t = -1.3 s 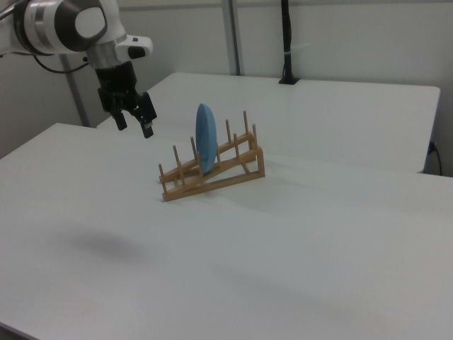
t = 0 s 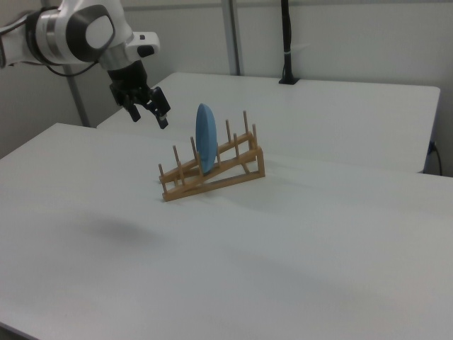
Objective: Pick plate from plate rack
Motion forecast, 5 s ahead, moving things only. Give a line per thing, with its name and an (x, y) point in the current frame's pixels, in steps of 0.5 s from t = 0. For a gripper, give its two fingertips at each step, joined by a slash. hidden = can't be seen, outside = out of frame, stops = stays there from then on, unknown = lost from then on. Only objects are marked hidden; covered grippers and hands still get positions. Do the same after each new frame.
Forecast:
blue plate: (206, 139) (206, 139) (207, 135) (209, 121) (211, 107) (198, 122) (176, 157) (162, 199) (166, 234) (167, 242) (168, 244)
gripper: (164, 127)/(139, 121) (202, 127)/(184, 126) (219, 131)/(208, 132) (217, 132)/(215, 132) (219, 116)/(217, 116) (216, 110)/(214, 110) (201, 151)/(199, 151) (195, 195)/(192, 195) (205, 233)/(202, 233) (212, 215)/(187, 215) (177, 148)/(149, 147)

